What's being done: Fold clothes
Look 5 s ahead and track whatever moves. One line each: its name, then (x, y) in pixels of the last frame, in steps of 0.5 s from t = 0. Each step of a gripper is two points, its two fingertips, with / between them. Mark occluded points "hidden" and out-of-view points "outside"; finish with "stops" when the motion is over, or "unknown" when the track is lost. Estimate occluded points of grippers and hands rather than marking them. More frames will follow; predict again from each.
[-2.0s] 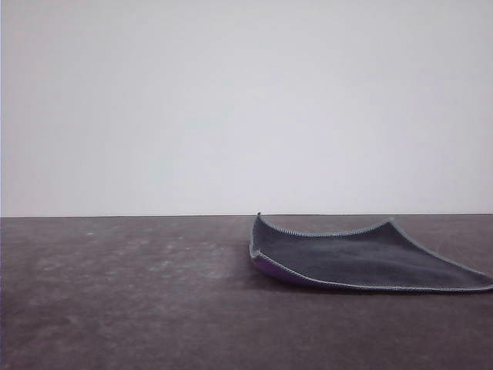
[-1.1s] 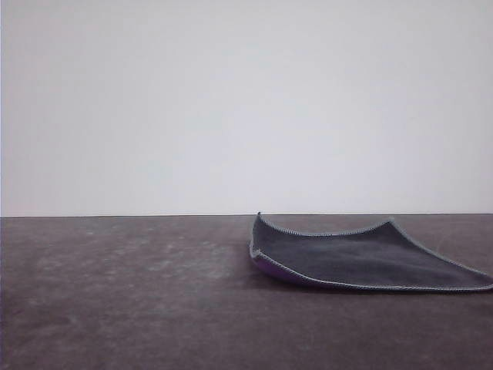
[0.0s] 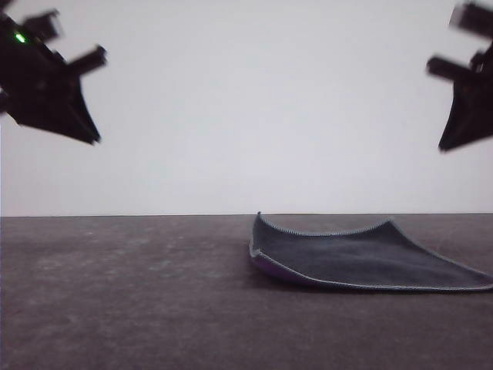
purple and gray cloth: (354, 261) (354, 261) (354, 261) (354, 261) (354, 261) (354, 261) (354, 261) (354, 257) (354, 252) (354, 247) (355, 236)
robot's left gripper: (92, 135)/(93, 135) (119, 163)/(129, 159) (126, 161)/(151, 149) (199, 193)/(219, 178) (246, 225)/(267, 211) (259, 223)/(280, 209) (273, 224)/(286, 215) (276, 225)/(277, 225) (275, 224)/(275, 224) (274, 201)/(274, 200) (274, 185)/(275, 184)
robot's right gripper: (439, 140)/(439, 141) (430, 173)/(437, 175) (416, 166)/(448, 178) (387, 167)/(412, 181) (379, 222)/(403, 237) (372, 222)/(395, 238) (375, 226)/(380, 229) (378, 228)/(378, 228) (381, 225)/(381, 226) (393, 197)/(393, 198) (407, 190)/(407, 190)

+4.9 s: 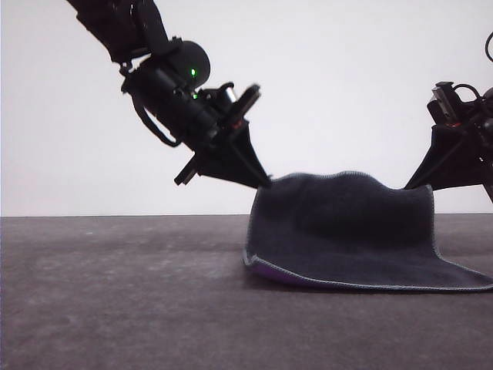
purple and gray cloth: (354, 237) (357, 232) (360, 237) (365, 258) (367, 266) (367, 266) (367, 266) (375, 265) (358, 259) (322, 254) (307, 254)
robot's left gripper: (271, 191)/(272, 190) (279, 193)/(280, 192) (267, 205)/(282, 189) (255, 204)/(277, 180) (203, 128)/(223, 112) (126, 132)/(146, 117) (92, 105)/(114, 94) (86, 104)/(109, 93) stops
robot's right gripper: (404, 190)/(404, 190) (429, 188)/(430, 188) (440, 185)/(447, 196) (433, 164)/(458, 204) (488, 23)/outside outside (469, 242)/outside (437, 263)/(440, 266) (396, 244)/(396, 245) (308, 222)/(309, 223) (278, 201)/(292, 228)

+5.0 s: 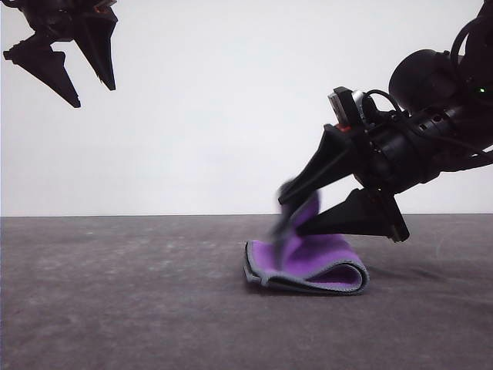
robot's left gripper: (86, 105)/(108, 93) (82, 105)/(105, 93) (61, 85)/(85, 76) (32, 73)/(58, 63) (39, 82)/(39, 82) (40, 81)/(40, 81) (1, 107)/(1, 107) outside outside outside outside
robot's right gripper: (278, 201)/(292, 228) (291, 194)/(306, 222) (398, 148)/(421, 163) outside outside outside outside outside outside outside outside

